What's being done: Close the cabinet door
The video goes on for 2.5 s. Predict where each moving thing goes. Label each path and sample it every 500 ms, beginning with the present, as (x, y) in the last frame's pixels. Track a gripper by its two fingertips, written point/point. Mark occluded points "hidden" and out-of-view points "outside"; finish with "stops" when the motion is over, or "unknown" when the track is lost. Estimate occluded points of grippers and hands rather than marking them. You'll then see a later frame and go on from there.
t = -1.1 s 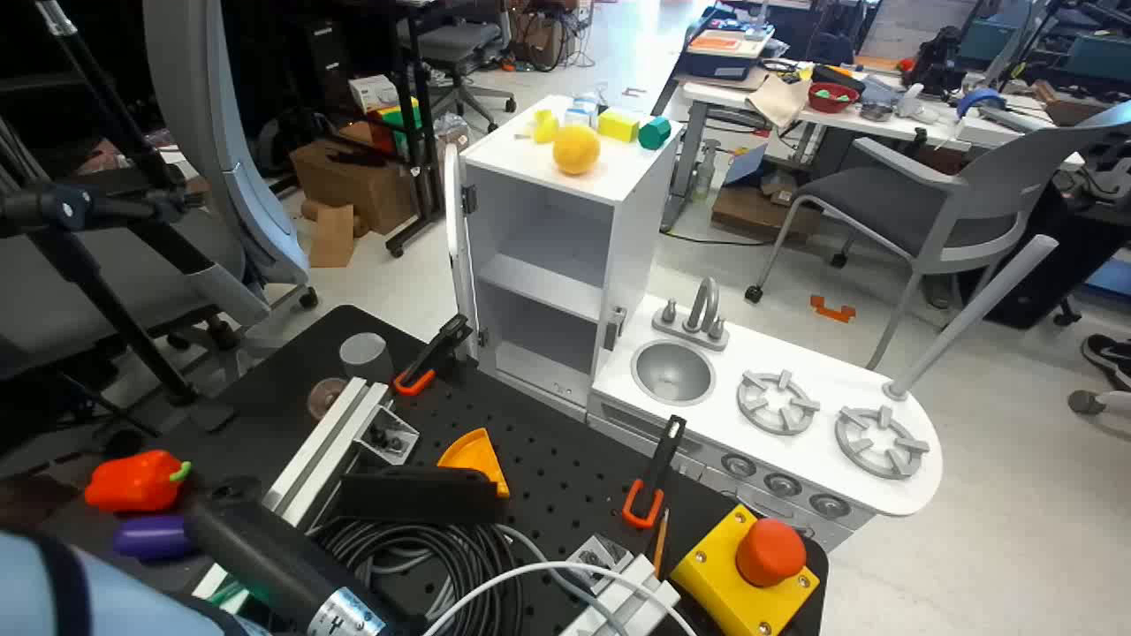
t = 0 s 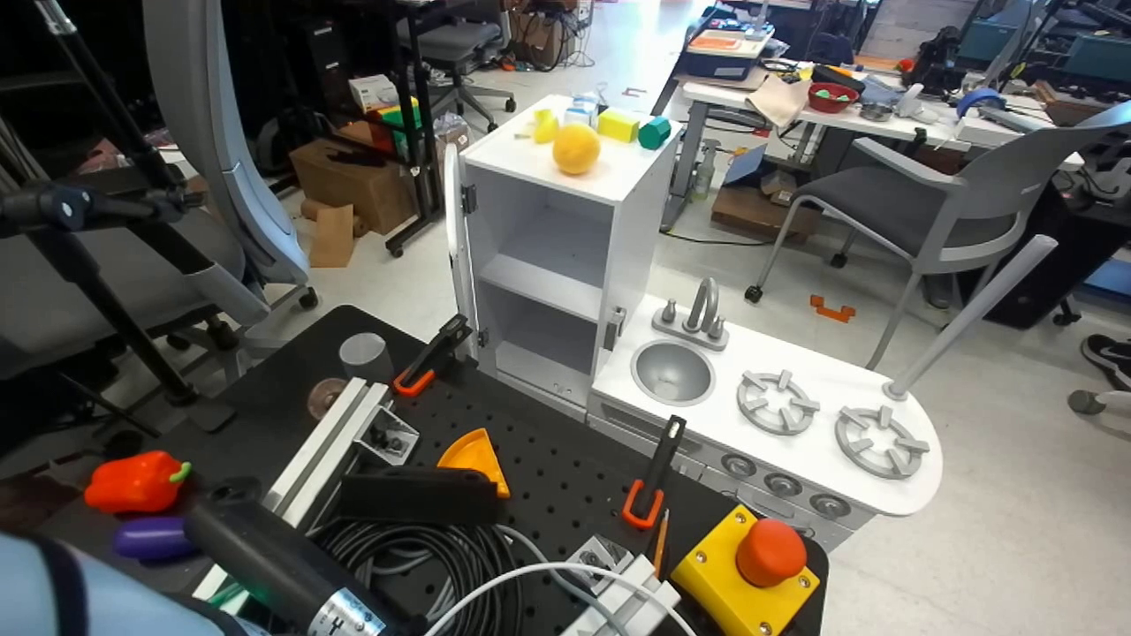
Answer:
white toy fridge door: (459, 253) (459, 253) (459, 253) (462, 257) (495, 276) (533, 276)
gripper: outside (461, 61)/(384, 24) (467, 132)/(403, 111) (472, 159)/(415, 151) (514, 159)/(464, 168) (557, 132)/(514, 146)

